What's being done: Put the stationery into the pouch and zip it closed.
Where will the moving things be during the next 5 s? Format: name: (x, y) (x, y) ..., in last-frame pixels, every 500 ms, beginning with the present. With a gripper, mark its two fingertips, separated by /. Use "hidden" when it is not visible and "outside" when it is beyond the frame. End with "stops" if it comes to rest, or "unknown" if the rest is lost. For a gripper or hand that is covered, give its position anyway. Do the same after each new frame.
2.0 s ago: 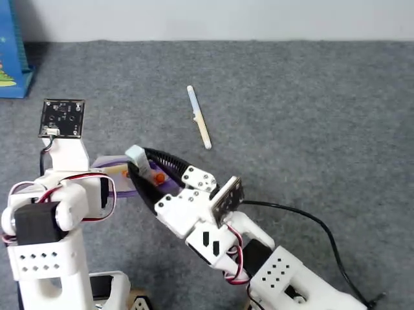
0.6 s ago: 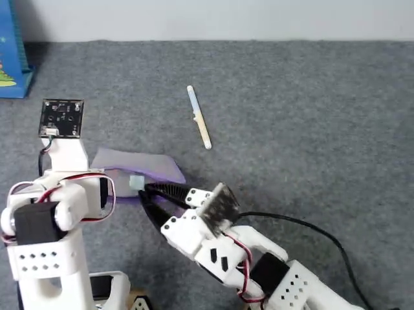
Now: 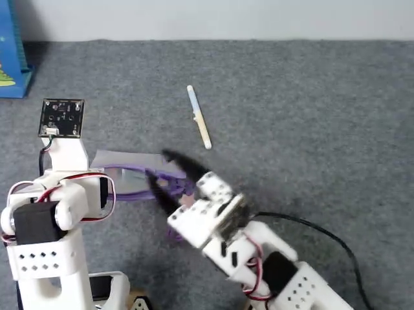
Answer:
blue and cream pen: (199, 117) (199, 117) (199, 117) (199, 117) (199, 117) (197, 117) (197, 117) (197, 117) (197, 117) (202, 132) (211, 157)
right gripper: (146, 170)/(162, 151) (167, 160)/(188, 144) (187, 150)/(213, 137) (194, 141)/(220, 132) (197, 137)/(220, 130) (199, 134)/(221, 129) (199, 134)/(220, 128) (191, 132)/(213, 127) (193, 127)/(205, 124) (200, 142)/(208, 139) (212, 169)/(219, 165)

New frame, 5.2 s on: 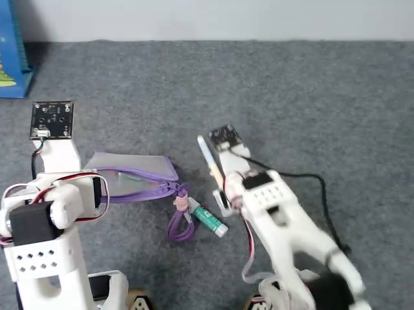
blue and cream pen: (214, 167) (234, 177) (242, 182) (241, 183) (240, 184) (221, 174) (192, 170) (162, 168) (155, 172) (140, 176) (127, 179)
right gripper: (216, 180)/(224, 176) (233, 182)/(240, 178) (237, 180)/(244, 175) (232, 174)/(240, 169) (228, 168)/(236, 163) (202, 158)/(214, 149) (177, 157)/(193, 147) (152, 160)/(173, 148) (150, 164)/(170, 154) (158, 167)/(186, 150) (171, 177)/(207, 152)

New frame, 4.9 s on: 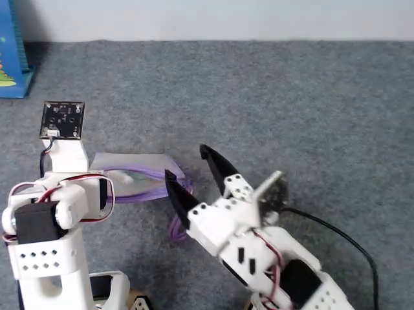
translucent purple zip pouch: (135, 177) (133, 177) (123, 180) (123, 180) (123, 180) (125, 179) (127, 179) stops
blue and cream pen: (126, 179) (126, 179) (116, 181) (116, 181) (116, 181) (118, 180) stops
green and white glue stick: hidden (208, 218) (206, 218) (205, 217) (203, 217) (197, 210) (190, 202) (171, 187) (139, 166) (127, 164) hidden
left gripper: (80, 178)/(85, 179) (78, 178)/(83, 179) (65, 180)/(70, 181) (65, 180)/(70, 181) (65, 180)/(70, 181) (67, 180)/(73, 181) (70, 179)/(76, 180) (72, 179)/(78, 180) stops
right gripper: (166, 169)/(201, 145) (187, 196)/(219, 174) (200, 208)/(217, 197) (197, 221)/(213, 207) (197, 218)/(209, 210) (186, 210)/(200, 199) (175, 201)/(190, 187) (155, 186)/(172, 170) (123, 166)/(141, 149) (116, 166)/(136, 145) (131, 175)/(153, 150)

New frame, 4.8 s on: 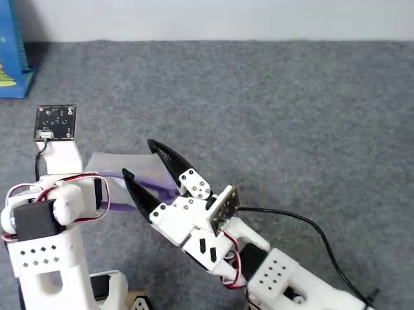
translucent purple zip pouch: (130, 181) (129, 180) (129, 180) (129, 180) (129, 180) (129, 180) (129, 178) (143, 173) (189, 161) (213, 174) (224, 167)
blue and cream pen: (122, 181) (118, 180) (118, 180) (118, 180) (118, 180) (118, 180) (118, 179) (118, 179) hidden (232, 160) (238, 151)
green and white glue stick: hidden (128, 185) (128, 185) (128, 185) (128, 185) (128, 185) (128, 184) (127, 183) hidden (221, 179) (225, 165)
orange marker: hidden hidden hidden hidden hidden hidden hidden hidden hidden (203, 146) (202, 155)
left gripper: (74, 180)/(80, 181) (74, 180)/(80, 181) (74, 180)/(80, 181) (74, 180)/(80, 181) (74, 180)/(80, 181) (74, 180)/(80, 181) (74, 176)/(81, 177) (104, 159)/(124, 168) (172, 138)/(211, 160) (178, 139)/(216, 163) (160, 164)/(195, 189)
right gripper: (123, 169)/(148, 139) (148, 188)/(162, 170) (164, 196)/(188, 175) (171, 199)/(195, 179) (171, 197)/(190, 182) (172, 196)/(186, 185) (179, 211)/(193, 202) (179, 226)/(196, 217) (173, 234)/(193, 224) (179, 228)/(199, 218) (201, 204)/(223, 198)

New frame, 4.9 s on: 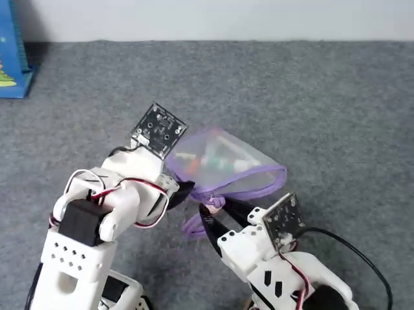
translucent purple zip pouch: (223, 167) (227, 170) (228, 171) (228, 172) (226, 180) (226, 182) (224, 185) (223, 185) (224, 184) (223, 181) (219, 176)
pale green eraser: (210, 152) (208, 163) (208, 166) (210, 167) (205, 178) (204, 180) (203, 182) (202, 183) (204, 183) (203, 181) (201, 178)
blue and cream pen: (239, 150) (236, 155) (236, 156) (237, 157) (235, 163) (235, 165) (235, 169) (235, 169) (235, 169) (233, 166) (227, 161)
green and white glue stick: (224, 164) (226, 168) (227, 170) (228, 171) (226, 180) (225, 181) (224, 184) (223, 183) (224, 183) (222, 181) (217, 175)
orange marker: (202, 153) (200, 164) (201, 167) (202, 169) (199, 180) (198, 181) (197, 181) (197, 181) (198, 181) hidden hidden
pale yellow pen: (207, 158) (206, 170) (206, 172) (206, 173) (205, 185) (204, 187) (202, 187) (202, 186) (203, 187) hidden hidden
left gripper: (160, 159)/(195, 183) (162, 185)/(196, 214) (162, 188)/(196, 217) (151, 184)/(190, 213) (162, 187)/(197, 217) (166, 197)/(199, 228) (171, 191)/(203, 222) (186, 196)/(205, 221) (201, 201)/(210, 221) (203, 202)/(209, 217) (197, 199)/(203, 209)
right gripper: (201, 204)/(222, 198) (203, 202)/(227, 196) (207, 202)/(231, 195) (210, 205)/(234, 197) (208, 214)/(232, 205) (208, 215)/(231, 205) (203, 221)/(226, 210) (203, 222)/(227, 212) (203, 223)/(226, 212) (221, 202)/(241, 193) (246, 168)/(264, 163)

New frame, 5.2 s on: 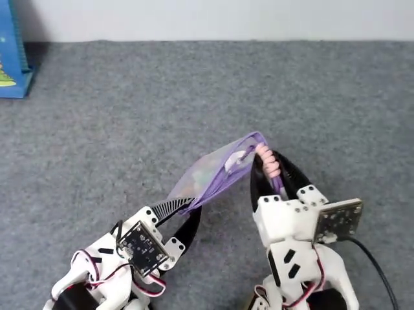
translucent purple zip pouch: (217, 174) (218, 173) (219, 173) (210, 168) (209, 198) (207, 229) (207, 235) stops
pale green eraser: (200, 177) (200, 177) (201, 178) hidden hidden (202, 199) stops
blue and cream pen: (225, 159) hidden hidden hidden hidden (225, 210) stops
green and white glue stick: (215, 173) (213, 176) (214, 176) hidden hidden (208, 251) stops
left gripper: (195, 198)/(201, 205) (195, 199)/(202, 206) (195, 200)/(202, 207) (153, 171)/(189, 186) (117, 173)/(158, 180) (82, 174)/(127, 174) (83, 178)/(88, 179) (101, 172)/(105, 172) (116, 185)/(121, 185) (118, 192)/(123, 192) (120, 208)/(124, 208)
right gripper: (256, 155)/(274, 151) (287, 134)/(303, 134) (296, 132)/(311, 132) (281, 149)/(332, 151) (274, 168)/(317, 165) (267, 188)/(302, 179) (261, 199)/(268, 198) (282, 183)/(288, 184) (272, 190)/(278, 191) (289, 199)/(296, 199) (296, 218)/(302, 218)

